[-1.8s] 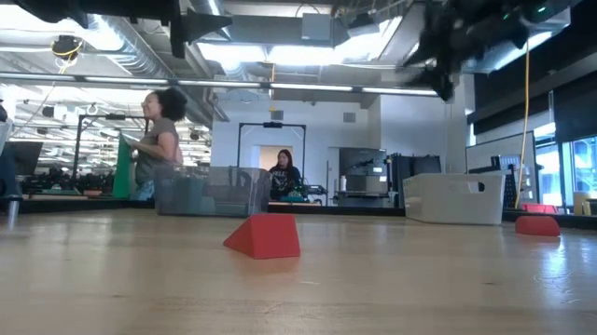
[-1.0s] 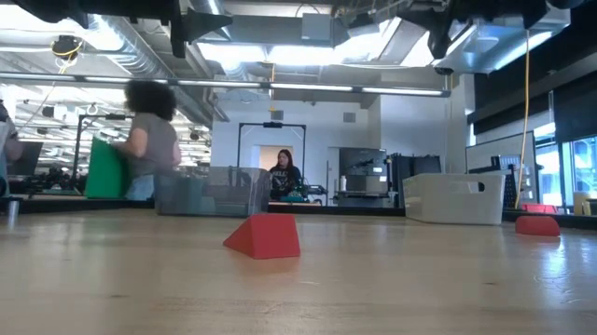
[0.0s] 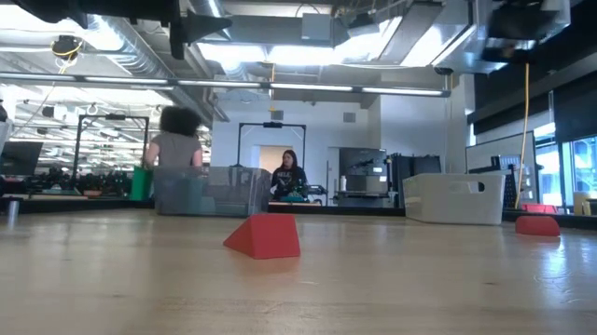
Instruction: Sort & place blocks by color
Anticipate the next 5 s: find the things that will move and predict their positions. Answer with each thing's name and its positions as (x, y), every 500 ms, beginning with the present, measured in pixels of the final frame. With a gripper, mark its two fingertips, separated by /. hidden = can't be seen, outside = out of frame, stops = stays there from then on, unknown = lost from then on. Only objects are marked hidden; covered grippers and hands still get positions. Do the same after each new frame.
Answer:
small red block: hidden hidden hidden hidden (335, 15) (312, 6) (291, 7) (285, 5) (285, 5) (272, 5) (238, 4)
robot's left gripper: (233, 21)/outside (234, 18)/outside (234, 18)/outside (233, 18)/outside (233, 18)/outside (239, 15)/outside (260, 8)/outside (296, 11)/outside (300, 10)/outside (290, 19)/(291, 13) (224, 4)/outside
robot's right gripper: outside/(535, 37) outside outside outside (349, 24)/(348, 36) outside outside outside outside outside/(292, 7) outside/(358, 23)

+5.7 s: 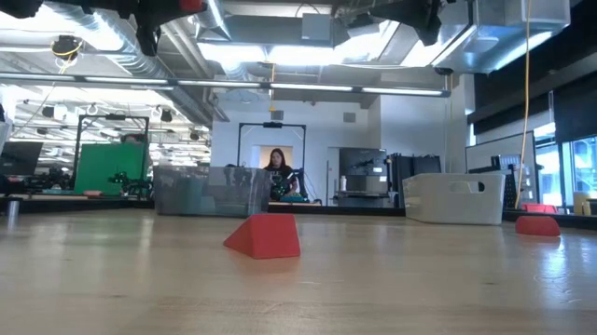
red rounded block: (537, 225) (537, 225) (537, 225) (537, 225) (537, 225) (537, 225) (537, 225) (537, 225) (537, 225) (538, 225) (510, 211)
robot's left gripper: (206, 2)/outside outside outside outside outside outside outside outside (217, 3)/outside stops
robot's right gripper: outside/(371, 13) outside/(372, 17) outside/(374, 24) outside/(374, 26) outside/(375, 27) outside/(374, 25) outside/(373, 21) outside/(381, 43) (499, 165)/(543, 175) (513, 217)/(567, 225) (538, 235)/(566, 237)

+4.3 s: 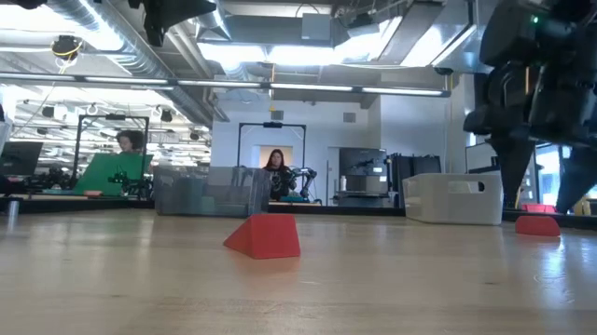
red rounded block: (537, 225) (540, 225) (465, 190) (338, 26) hidden hidden hidden (263, 8) (226, 5) (181, 2) (172, 1)
robot's left gripper: (217, 4)/outside (217, 5)/outside (216, 8)/outside (217, 5)/outside (271, 18)/outside outside outside (290, 8)/(285, 2) (194, 30)/(191, 23) outside outside
robot's right gripper: (507, 201)/(559, 213) (520, 235)/(571, 240) (455, 191)/(472, 199) (331, 17)/(334, 41) outside/(325, 24) outside/(315, 15) outside outside/(338, 9) outside/(404, 60) (433, 55)/(433, 111) outside/(386, 36)

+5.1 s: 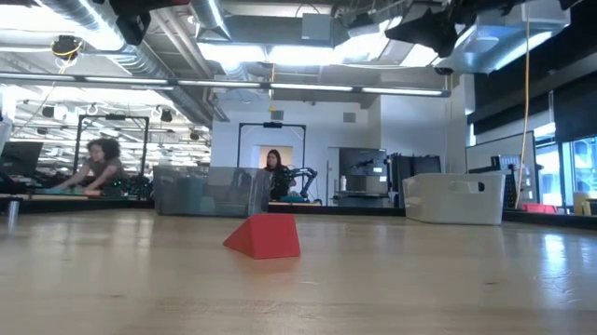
red wedge block: (266, 236) (266, 236) (266, 236) (266, 236) (266, 236) (266, 236) (266, 236) (266, 236) (266, 236) (266, 236) (280, 233)
robot's left gripper: outside outside outside outside outside (134, 35)/(120, 0) outside outside stops
robot's right gripper: outside/(386, 35) outside/(386, 35) outside/(386, 37) outside/(388, 41) (389, 0)/(388, 42) outside/(388, 40) outside/(387, 36) outside/(390, 38) (363, 46)/(392, 104) (262, 150)/(334, 197) (230, 215)/(311, 236)

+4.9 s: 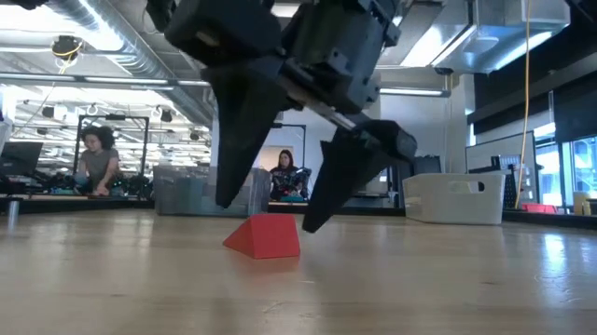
red wedge block: (266, 236) (338, 220) (409, 203) (437, 162) (397, 82) (361, 29) (332, 18) (305, 11) (291, 22) (277, 33) (231, 35)
robot's left gripper: outside outside outside outside (230, 37)/(226, 12) (230, 36)/(226, 11) (282, 36)/(271, 30) (311, 15)/(293, 18) (304, 2)/(301, 2) (288, 27)/(285, 27) (211, 58)/(209, 56)
robot's right gripper: (229, 202)/(309, 227) (255, 236)/(317, 245) (396, 239)/(404, 233) (441, 137)/(445, 155) (386, 30)/(383, 54) (382, 29)/(380, 54) (353, 27)/(350, 57) outside/(312, 28) outside/(312, 21) outside/(339, 61) (427, 74)/(422, 132)

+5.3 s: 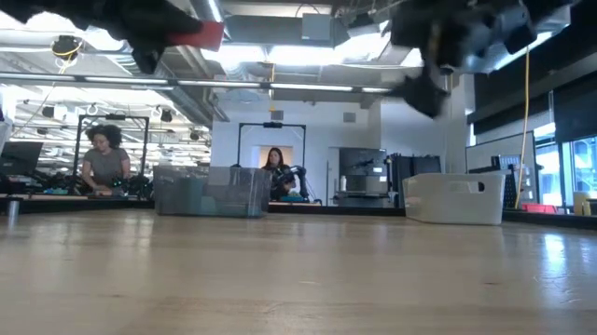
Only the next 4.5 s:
red wedge block: (199, 34) (196, 26) (75, 20) hidden hidden hidden hidden hidden hidden hidden
robot's left gripper: (204, 36)/(203, 32) (200, 24)/(199, 20) (126, 22)/(123, 16) outside outside outside (135, 3)/outside outside outside (183, 18)/(183, 18)
robot's right gripper: (384, 41)/(382, 101) outside/(345, 47) outside/(345, 48) (349, 4)/(346, 51) (350, 13)/(347, 58) (350, 13)/(347, 59) (350, 12)/(347, 58) (349, 4)/(345, 51) stops

